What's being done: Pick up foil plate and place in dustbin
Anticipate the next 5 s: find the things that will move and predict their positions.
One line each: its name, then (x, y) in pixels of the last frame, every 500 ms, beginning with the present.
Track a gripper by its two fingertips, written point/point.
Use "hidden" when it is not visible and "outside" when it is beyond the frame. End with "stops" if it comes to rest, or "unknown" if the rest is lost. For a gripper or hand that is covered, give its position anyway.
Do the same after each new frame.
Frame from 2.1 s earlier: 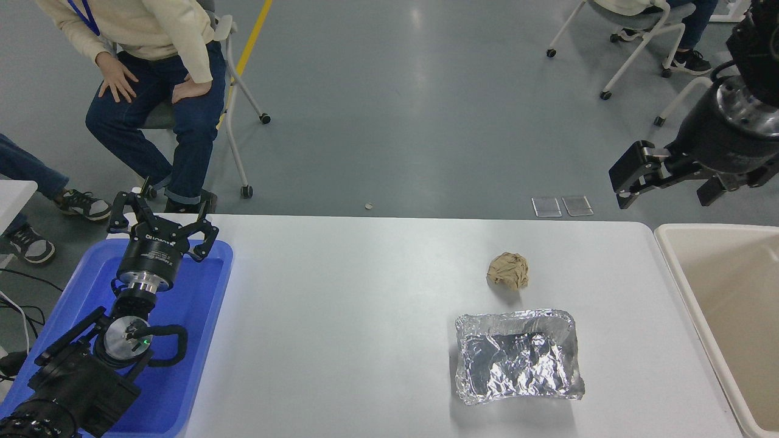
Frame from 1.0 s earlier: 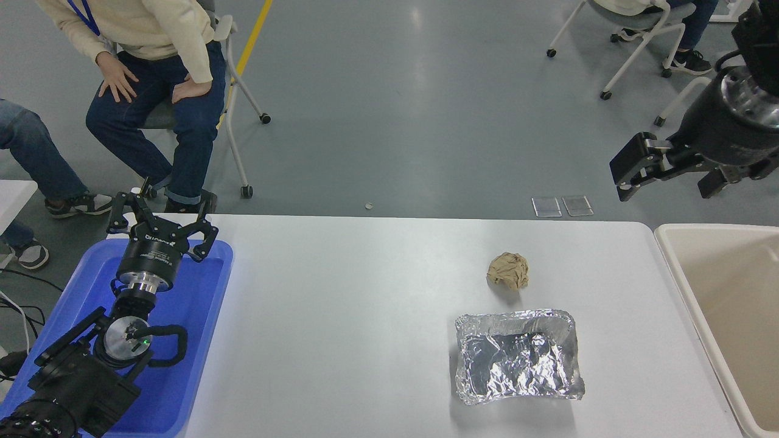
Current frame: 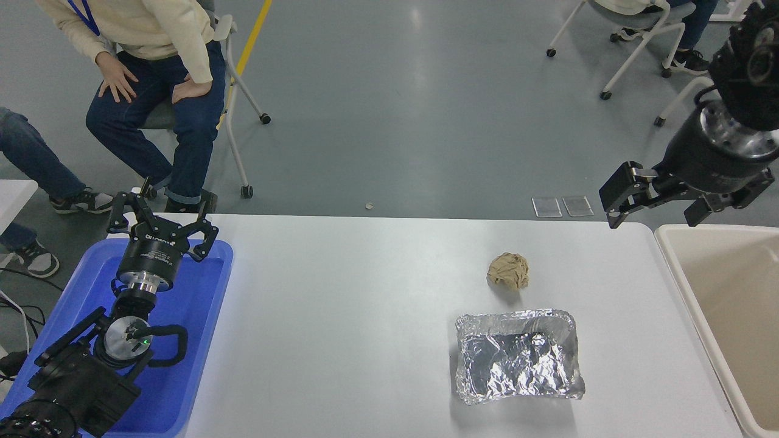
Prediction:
silver foil tray: (519, 356) (519, 356) (519, 356) (519, 356) (519, 356) (516, 356) (513, 358) (523, 351) (534, 302) (550, 236) (600, 210)
robot's right gripper: (619, 217)/(692, 216) (602, 289)/(665, 283) (577, 327)/(632, 322) (563, 346)/(614, 348) (556, 358)/(600, 362) (566, 365)/(566, 365) (569, 368)/(569, 368) (587, 368)/(587, 368) (611, 297)/(611, 297) (629, 232)/(629, 232) (662, 214)/(662, 214)

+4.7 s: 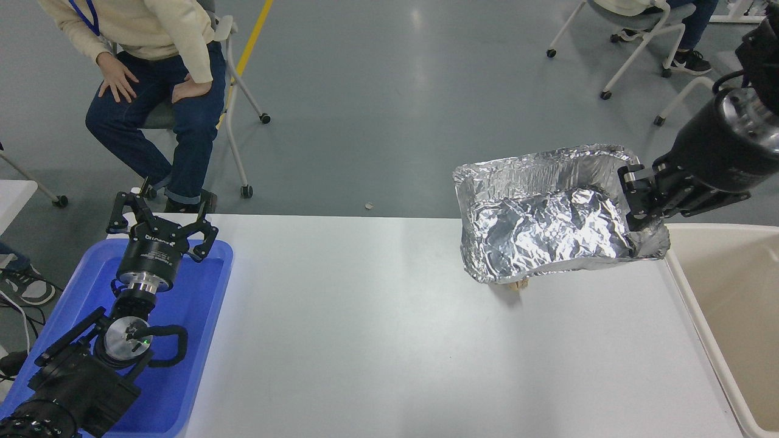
silver foil tray: (557, 214) (625, 207) (746, 226) (778, 256) (778, 274) (778, 287) (778, 282) (760, 331) hidden hidden hidden
robot's right gripper: (638, 219)/(638, 219) (701, 227)/(701, 227) outside outside outside outside outside outside outside outside (686, 306)/(753, 322)

